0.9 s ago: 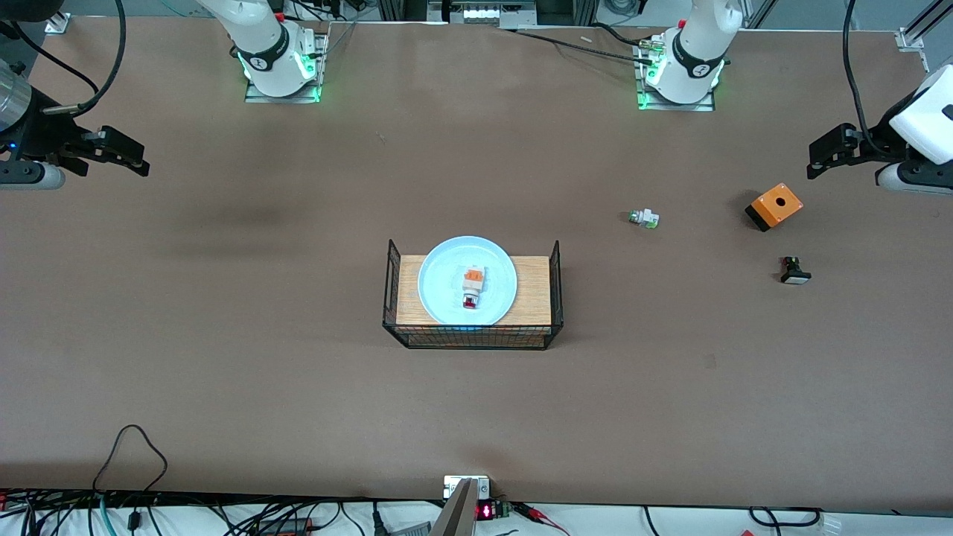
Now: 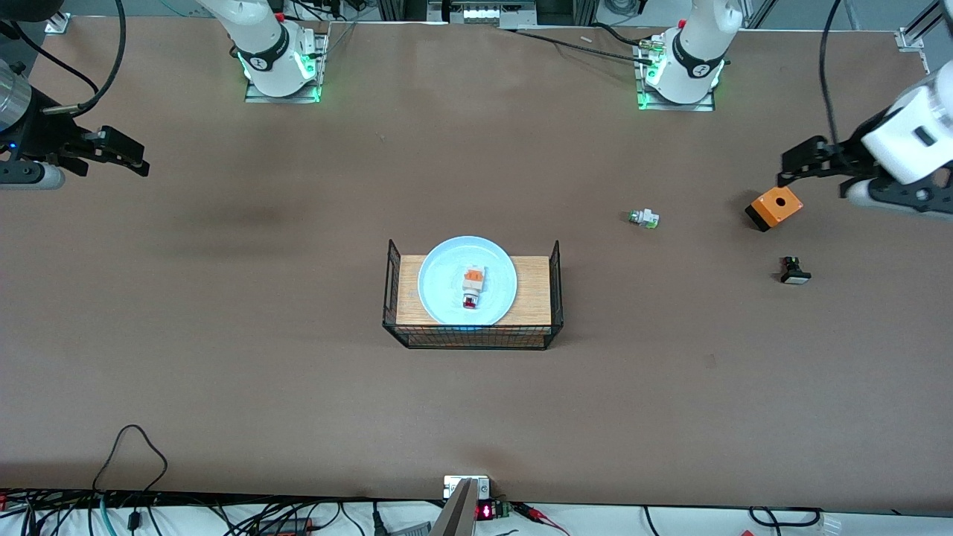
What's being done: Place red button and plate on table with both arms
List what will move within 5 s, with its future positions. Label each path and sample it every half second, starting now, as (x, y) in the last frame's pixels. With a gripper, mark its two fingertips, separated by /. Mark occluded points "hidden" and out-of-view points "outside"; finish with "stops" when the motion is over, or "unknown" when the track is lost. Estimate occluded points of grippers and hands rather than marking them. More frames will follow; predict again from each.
red button with white and orange body: (472, 287) (472, 287) (472, 287) (472, 287) (472, 287) (470, 288) (473, 284) (540, 263) hidden hidden (704, 305)
robot's left gripper: (778, 183)/(836, 193) (637, 184)/(691, 195) (503, 228)/(556, 234) (457, 268)/(508, 275) (442, 279)/(490, 286) (441, 280)/(484, 287) (455, 286)/(475, 289) (506, 239)/(530, 239) (674, 255)/(701, 259) (725, 300)/(746, 305) (697, 303)/(715, 307)
robot's right gripper: (88, 171)/(145, 172) (88, 171)/(144, 172) (88, 171)/(144, 172) (88, 176)/(144, 177) (91, 182)/(146, 183) (90, 184)/(146, 185) (92, 185)/(147, 186) (148, 177)/(197, 188) (311, 175)/(351, 204) (411, 222)/(436, 257) (425, 233)/(447, 264)

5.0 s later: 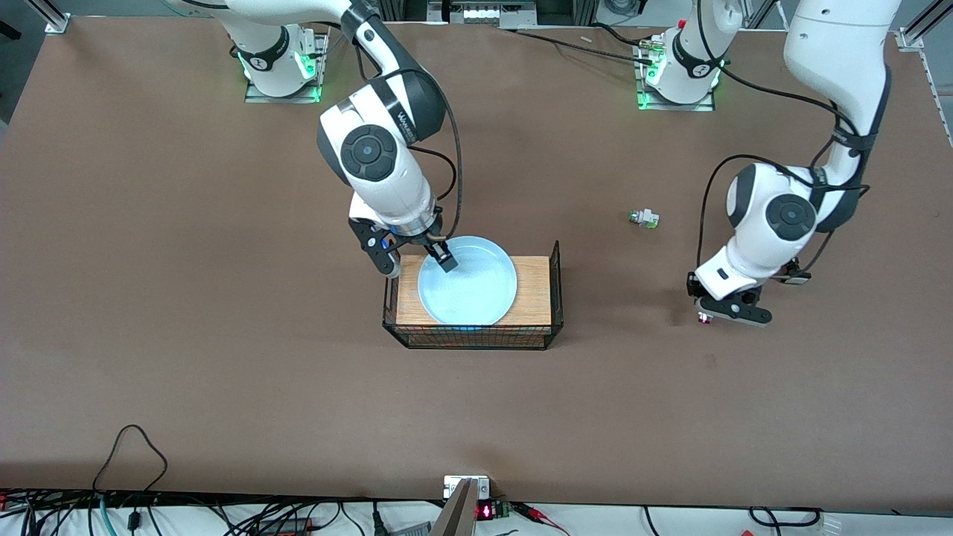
light blue plate: (468, 281) (468, 281) (477, 281) (477, 283) (475, 279) (428, 281) (379, 283) (302, 274) (253, 261) stops
robot's left gripper: (697, 303)/(715, 308) (686, 298)/(703, 302) (680, 298)/(718, 307) (699, 280)/(746, 291) (727, 259)/(781, 271) (733, 259)/(788, 270) (734, 257)/(788, 268) (734, 257)/(789, 267) (742, 239)/(798, 249) (739, 189)/(795, 193) (754, 200)/(812, 200)
robot's right gripper: (425, 233)/(447, 265) (433, 242)/(445, 260) (440, 253)/(444, 258) (447, 253)/(447, 254) (443, 248)/(443, 249) (430, 224)/(431, 225) (355, 254)/(356, 255) (249, 257)/(251, 258) (193, 253)/(195, 254) (209, 259)/(210, 259) (207, 261)/(215, 261)

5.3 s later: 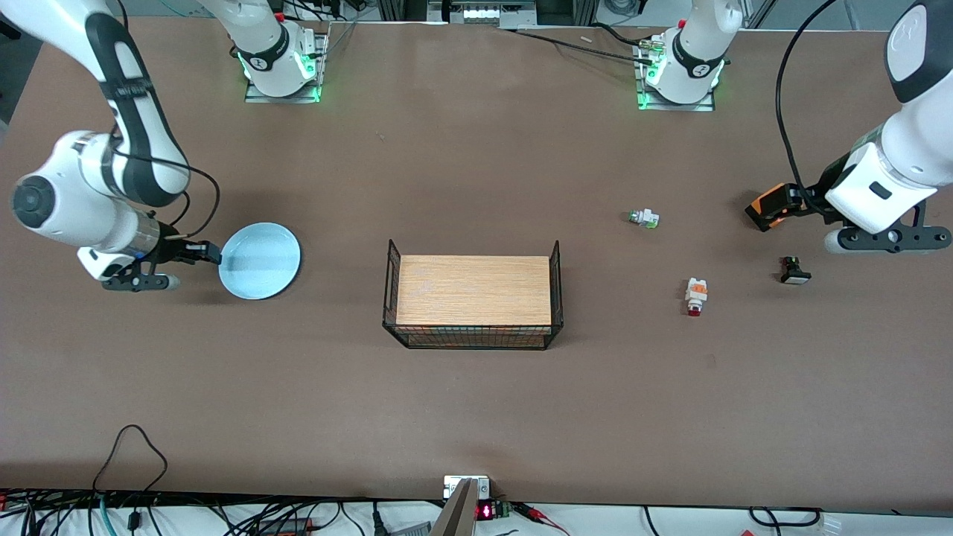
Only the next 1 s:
robot's right gripper: (193, 260)/(217, 260) (153, 251)/(199, 249) (86, 222)/(144, 219)

